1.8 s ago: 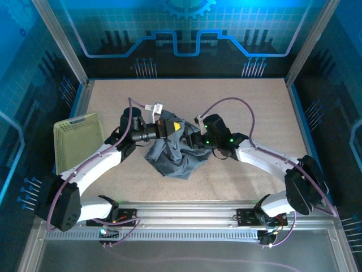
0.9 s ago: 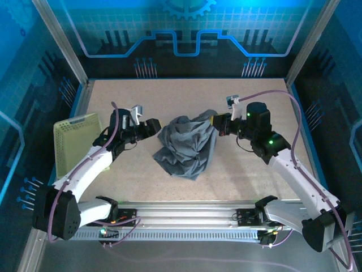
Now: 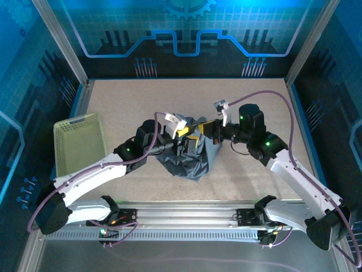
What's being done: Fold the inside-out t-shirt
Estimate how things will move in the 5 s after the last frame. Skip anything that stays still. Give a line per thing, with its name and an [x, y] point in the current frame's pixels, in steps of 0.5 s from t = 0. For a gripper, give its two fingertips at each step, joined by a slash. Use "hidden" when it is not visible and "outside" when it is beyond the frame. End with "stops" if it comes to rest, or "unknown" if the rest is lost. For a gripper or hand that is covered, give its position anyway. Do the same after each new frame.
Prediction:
gray t-shirt: [189, 147] [189, 147] [191, 145] [192, 141] [193, 138] [194, 134] [195, 143] [195, 151] stops
robot's left gripper: [189, 130]/[198, 138] [200, 137]/[202, 141] [196, 129]/[196, 129] [178, 112]/[178, 112] [171, 110]/[172, 111] [155, 101]/[155, 101] [157, 127]/[157, 127] [157, 128]/[157, 128] [157, 127]/[158, 127] [157, 127]/[158, 127] [156, 120]/[159, 119]
robot's right gripper: [200, 126]/[200, 126] [201, 125]/[201, 124] [202, 114]/[209, 113] [198, 147]/[209, 141] [199, 142]/[199, 142] [213, 118]/[213, 118] [206, 134]/[207, 134] [197, 131]/[207, 128] [186, 137]/[195, 134] [192, 132]/[192, 132] [193, 122]/[194, 122]

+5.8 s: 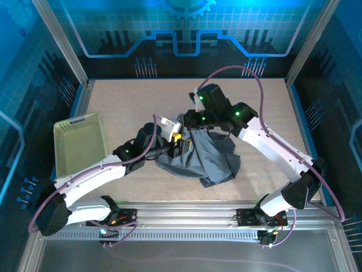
robot's left gripper: [182, 136]/[190, 142] [187, 134]/[188, 134] [184, 128]/[184, 128] [181, 121]/[181, 121] [167, 115]/[168, 115] [169, 117]/[169, 117] [169, 119]/[169, 119] [160, 124]/[164, 123] [159, 134]/[167, 137] [180, 151]/[186, 154] [174, 139]/[179, 140]
robot's right gripper: [185, 121]/[185, 121] [186, 121]/[187, 121] [195, 132]/[205, 130] [195, 141]/[200, 140] [202, 138]/[203, 138] [190, 140]/[200, 134] [192, 129]/[192, 129] [192, 136]/[192, 136] [191, 132]/[192, 132] [192, 130]/[193, 130] [190, 133]/[190, 133]

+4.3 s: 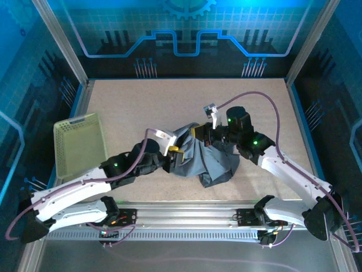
robot's left gripper: [177, 148]/[183, 152] [173, 139]/[179, 140] [171, 138]/[179, 139] [174, 138]/[174, 138] [176, 135]/[176, 135] [179, 129]/[179, 129] [181, 129]/[181, 129] [182, 131]/[182, 131] [169, 129]/[173, 129] [169, 136]/[176, 137] [178, 140]/[179, 140]
robot's right gripper: [192, 130]/[193, 130] [192, 131]/[192, 130] [188, 134]/[189, 134] [187, 136]/[188, 136] [195, 133]/[196, 132] [197, 132]/[206, 130] [187, 139]/[194, 134] [183, 138]/[183, 137] [189, 134]/[189, 134] [185, 141]/[185, 141] [184, 146]/[184, 146]

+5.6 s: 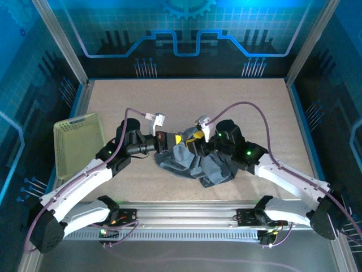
robot's left gripper: [180, 137]/[180, 138] [182, 142]/[182, 142] [166, 135]/[172, 136] [166, 135]/[175, 142] [187, 141]/[198, 150] [186, 136]/[186, 136] [176, 124]/[176, 124] [175, 124]/[175, 124] [170, 122]/[170, 122] [153, 126]/[158, 125] [148, 130]/[161, 130]
robot's right gripper: [187, 141]/[195, 135] [187, 140]/[188, 140] [197, 131]/[198, 131] [194, 124]/[195, 123] [192, 125]/[192, 125] [192, 125]/[192, 125] [197, 122]/[204, 120] [186, 146]/[193, 139] [188, 138]/[188, 138] [190, 136]/[190, 136] [193, 132]/[193, 132]

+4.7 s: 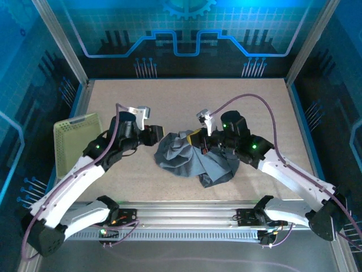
gray t-shirt: [197, 157] [200, 152] [202, 153] [173, 132] [157, 124] [182, 155] [188, 159] stops
robot's left gripper: [154, 128]/[162, 129] [144, 133]/[158, 132] [159, 149]/[170, 147] [155, 129]/[156, 128] [116, 76]/[117, 76] [204, 152]/[215, 156] [185, 144]/[200, 146] [187, 155]/[200, 157] [190, 144]/[205, 147] [204, 147]/[205, 147] [194, 134]/[194, 134]
robot's right gripper: [188, 137]/[188, 136] [211, 126]/[211, 125] [235, 134]/[236, 134] [232, 125]/[233, 125] [221, 108]/[221, 108] [238, 135]/[250, 140] [228, 137]/[241, 141] [218, 155]/[229, 158] [228, 153]/[228, 154] [234, 156]/[235, 156] [234, 152]/[247, 154]

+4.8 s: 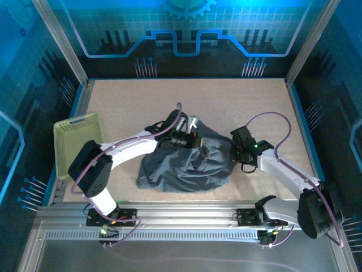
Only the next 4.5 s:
robot's left gripper: [200, 143]/[201, 143] [192, 134]/[193, 134] [192, 135]/[192, 135] [182, 131]/[188, 130] [182, 140]/[192, 145] [193, 147]/[201, 153] [201, 145]/[201, 145] [199, 137]/[199, 137] [190, 117]/[190, 118] [191, 119]/[191, 119]
robot's right gripper: [236, 155]/[240, 156] [210, 149]/[222, 148] [202, 148]/[211, 147] [210, 137]/[210, 137] [206, 143]/[207, 143] [206, 142]/[206, 142] [208, 139]/[209, 139] [206, 132]/[212, 131] [197, 152]/[210, 146] [186, 145]/[193, 143]

